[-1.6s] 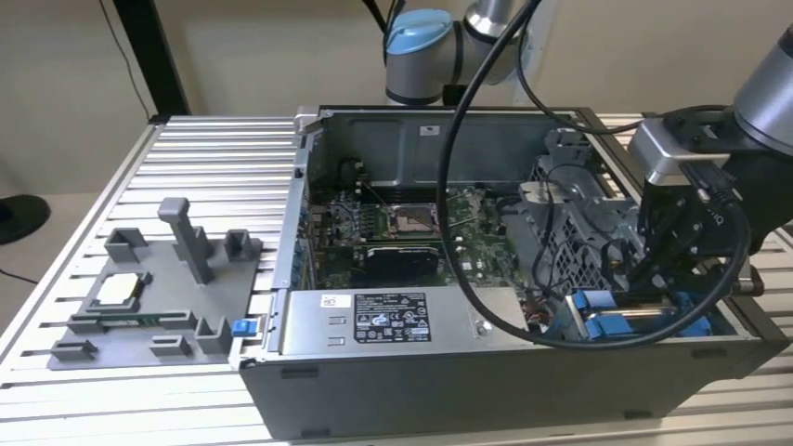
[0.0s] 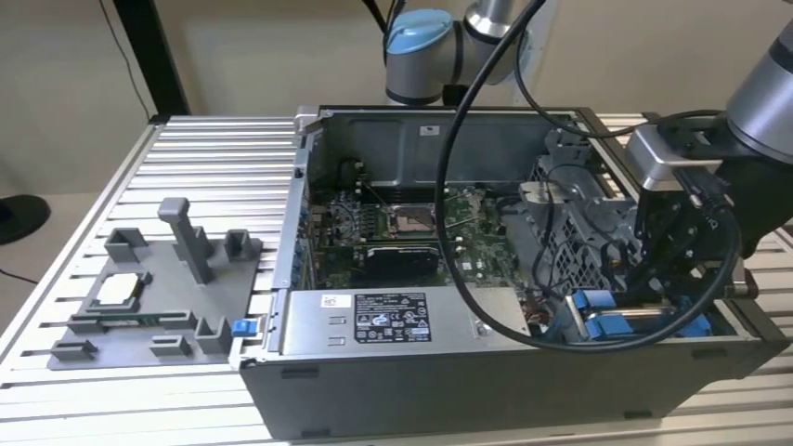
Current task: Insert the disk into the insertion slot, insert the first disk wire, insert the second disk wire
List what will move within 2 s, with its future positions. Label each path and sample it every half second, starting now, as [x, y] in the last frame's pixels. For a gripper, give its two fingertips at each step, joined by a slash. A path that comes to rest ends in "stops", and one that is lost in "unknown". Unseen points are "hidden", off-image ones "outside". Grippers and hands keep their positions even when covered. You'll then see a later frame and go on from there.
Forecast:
gripper: [638, 289]/[638, 289] [628, 245]/[668, 320] [637, 232]/[680, 308] [647, 215]/[695, 292] [657, 200]/[708, 278]

